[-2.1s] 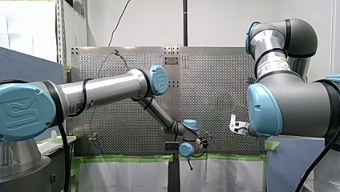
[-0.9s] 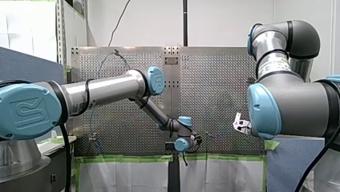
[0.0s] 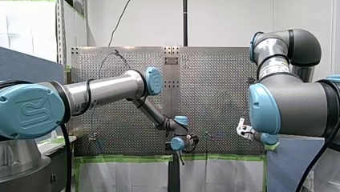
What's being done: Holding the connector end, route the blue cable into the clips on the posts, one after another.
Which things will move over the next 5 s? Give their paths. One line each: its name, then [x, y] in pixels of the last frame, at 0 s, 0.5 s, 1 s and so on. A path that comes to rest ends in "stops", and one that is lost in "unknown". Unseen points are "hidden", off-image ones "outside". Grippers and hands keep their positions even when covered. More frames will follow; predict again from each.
robot's left gripper: [197, 138] [197, 135] [197, 136] [201, 134] [202, 137] [206, 136] [207, 140] [209, 140] [210, 136] [209, 138] [207, 139]

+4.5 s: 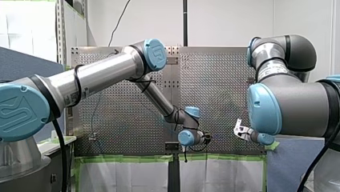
robot's left gripper: [209, 138] [207, 139] [205, 140] [209, 134] [200, 125] [194, 119] [189, 112] [183, 108] [176, 104] [170, 93] [158, 87]

